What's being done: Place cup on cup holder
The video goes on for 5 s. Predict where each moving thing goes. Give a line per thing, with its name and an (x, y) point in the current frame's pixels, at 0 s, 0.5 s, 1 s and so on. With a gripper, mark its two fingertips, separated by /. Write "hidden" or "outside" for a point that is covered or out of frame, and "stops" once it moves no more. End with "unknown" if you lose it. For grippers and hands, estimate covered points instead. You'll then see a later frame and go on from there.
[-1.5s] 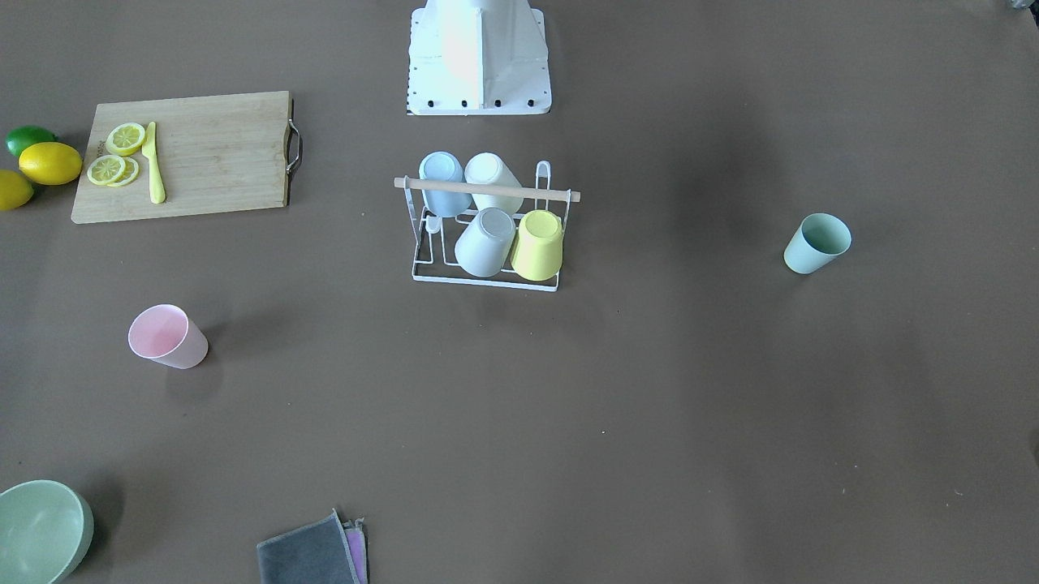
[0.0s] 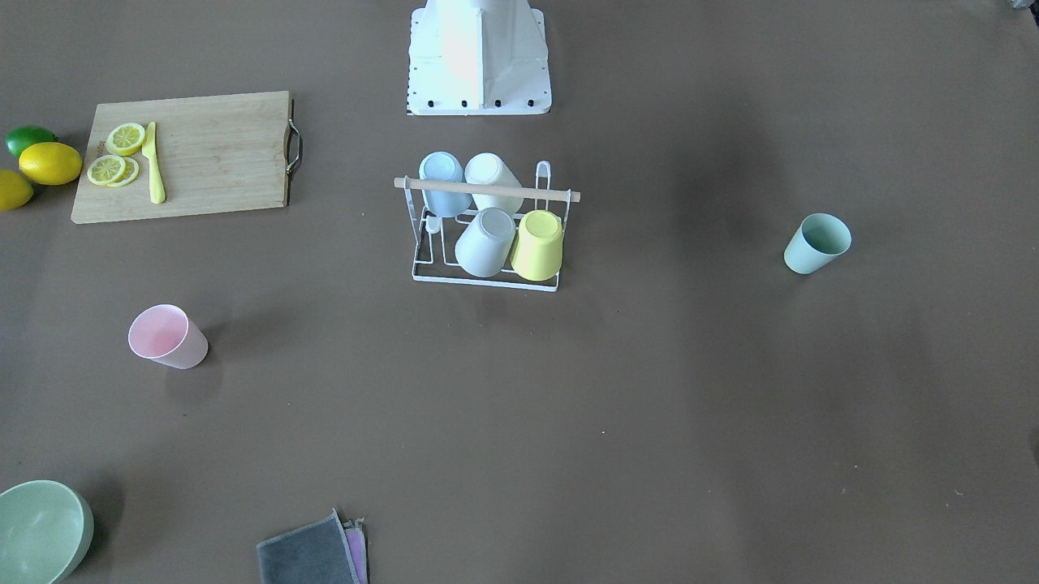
robot's left gripper: outside outside outside outside outside/(975, 274) (1032, 287)/(954, 270) (1009, 294)/(929, 272) (960, 296)/(887, 276) (888, 299)/(824, 279) (852, 300)/(794, 278) (852, 299)/(799, 272)
robot's right gripper: outside outside outside outside outside outside outside (55, 387)/outside (110, 423)/(39, 434) (162, 422)/(92, 429) (220, 390)/(156, 404)

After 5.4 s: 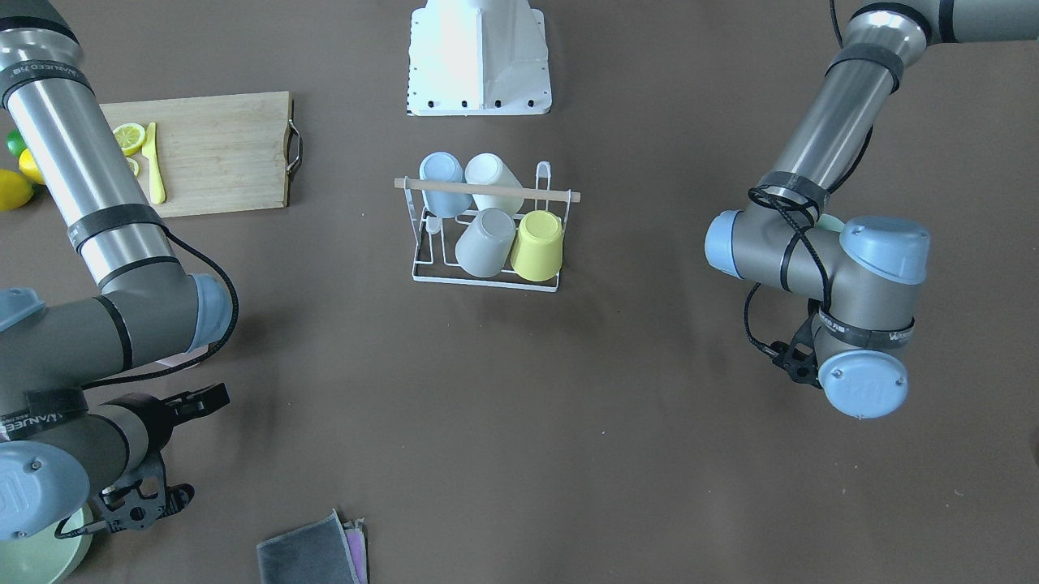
mint green cup: (817, 243) (817, 243) (817, 243) (817, 243) (817, 243) (821, 255) (827, 275) (831, 293) (821, 301) (808, 299) (785, 262)
pink cup: (167, 336) (167, 336) (167, 336) (167, 336) (167, 336) (167, 336) (167, 336) (167, 336) (167, 336) (163, 338) (146, 348)
robot's left gripper: (854, 287)/(802, 259) (839, 277)/(788, 253) (836, 269)/(786, 244) (838, 259)/(789, 233) (839, 252)/(792, 227) (840, 247)/(802, 227) (850, 254)/(814, 235) (863, 290)/(821, 273) (845, 306)/(801, 288) (818, 291)/(775, 269) (803, 252)/(758, 223)
robot's right gripper: (231, 385)/(169, 403) (237, 385)/(176, 402) (241, 372)/(182, 390) (238, 358)/(179, 376) (236, 342)/(178, 363) (232, 332)/(174, 354) (229, 328)/(171, 352) (231, 324)/(173, 348) (229, 320)/(173, 344) (217, 321)/(175, 338) (195, 333)/(149, 351)

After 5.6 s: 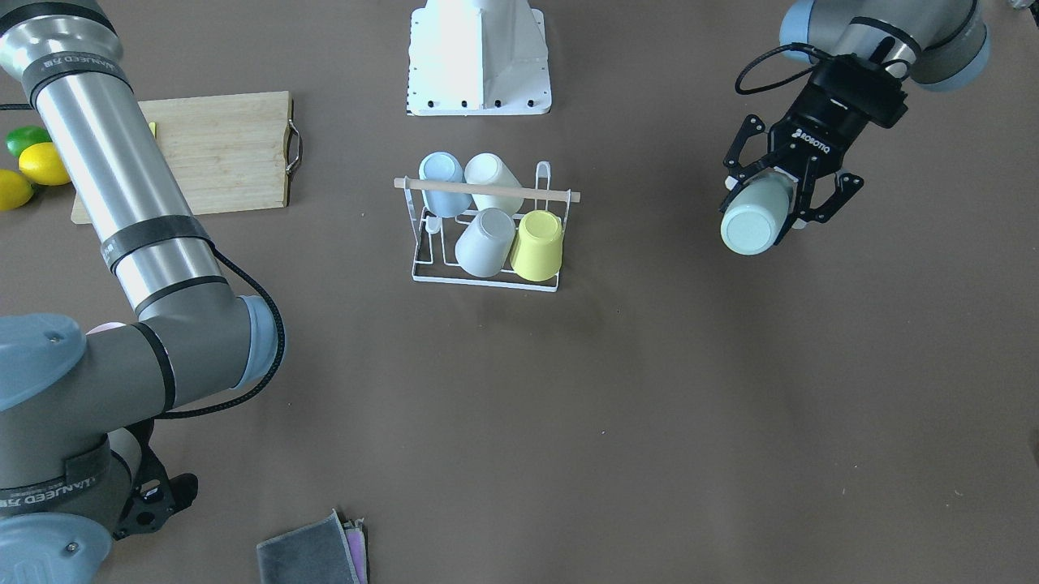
mint green cup: (756, 216) (688, 166) (640, 147) (593, 131) (553, 120) (551, 131) (549, 142) (548, 148) stops
pink cup: (123, 360) (128, 354) (175, 348) (227, 342) (278, 334) (325, 315) (372, 295) (408, 274) (439, 252) (446, 234) (445, 218)
robot's left gripper: (747, 233)/(700, 206) (705, 190)/(657, 168) (625, 147)/(582, 123) (572, 138)/(533, 115) (569, 143)/(530, 120) (566, 158)/(526, 137) (564, 165)/(524, 145) (563, 171)/(522, 151) stops
robot's right gripper: (175, 362)/(123, 388) (174, 355)/(119, 387) (220, 325)/(167, 360) (268, 335)/(223, 372) (317, 329)/(275, 369) (383, 308)/(345, 350) (408, 288)/(377, 334) (451, 259)/(426, 309) (482, 224)/(462, 277) (480, 187)/(468, 241) (478, 191)/(467, 244)

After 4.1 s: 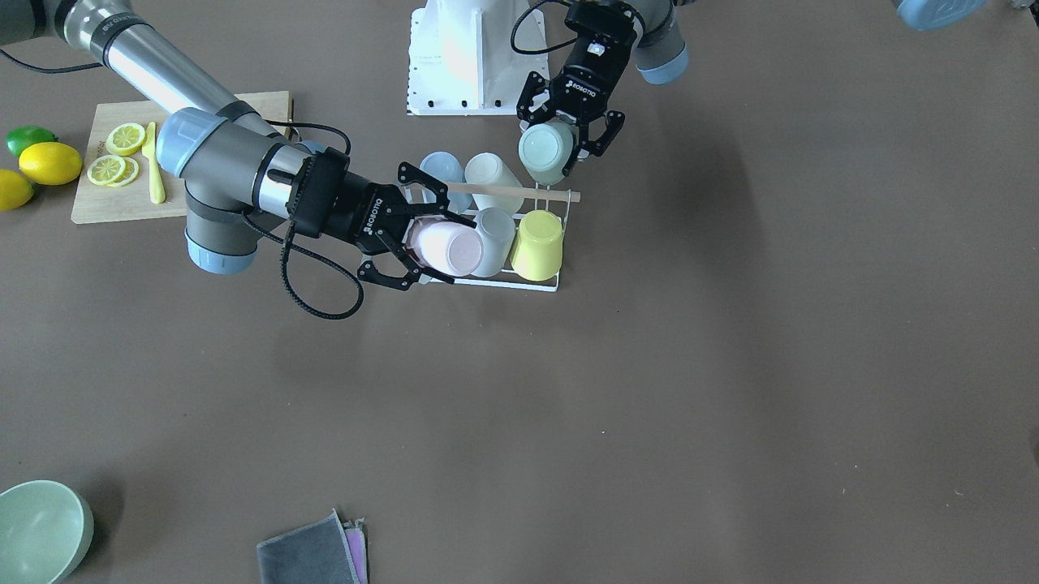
mint green cup: (547, 151) (547, 153) (547, 156) (544, 173) (542, 183) stops
pink cup: (446, 247) (446, 231) (445, 216) (445, 222) (445, 223) (445, 217) (442, 218) (437, 226) (435, 231) stops
robot's left gripper: (563, 173)/(522, 153) (563, 175)/(523, 155) (563, 176)/(522, 156) (572, 177)/(516, 148) (575, 176)/(518, 147) (599, 207)/(541, 177) (675, 271)/(614, 239) (804, 300)/(739, 281) (955, 292)/(891, 298) outside/(997, 297) outside
robot's right gripper: (483, 213)/(466, 266) (479, 185)/(468, 239) (478, 194)/(466, 247) (478, 203)/(466, 255) (483, 199)/(470, 251) (482, 194)/(471, 245) (474, 191)/(464, 242) (466, 188)/(454, 247) (445, 193)/(428, 265) (382, 250)/(350, 323) (274, 362)/(219, 420)

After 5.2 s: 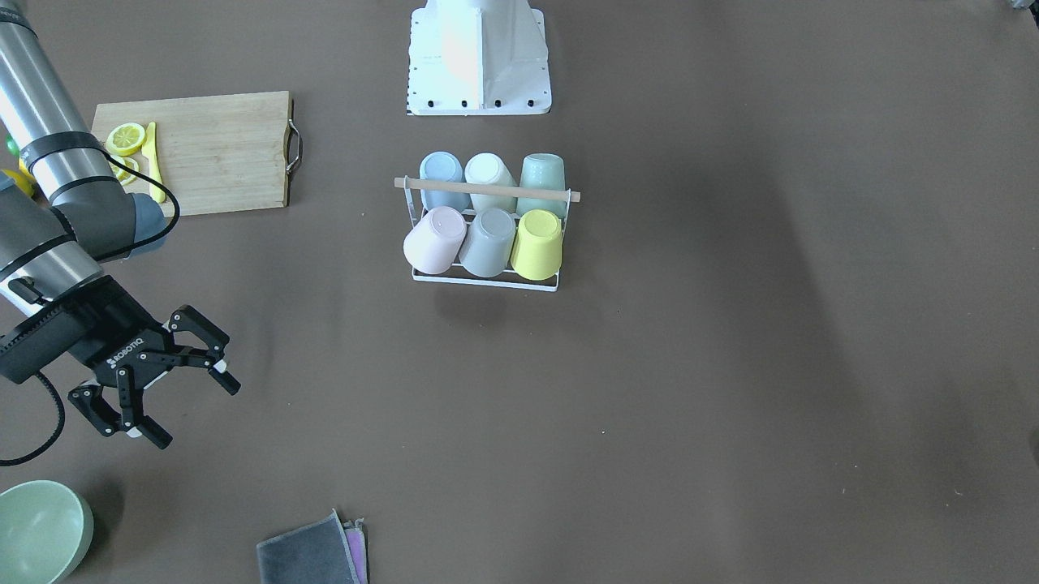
robot's right gripper: (239, 395)/(179, 442) (208, 420)/(142, 447) (158, 372)/(92, 382) (70, 315)/outside outside outside outside outside stops

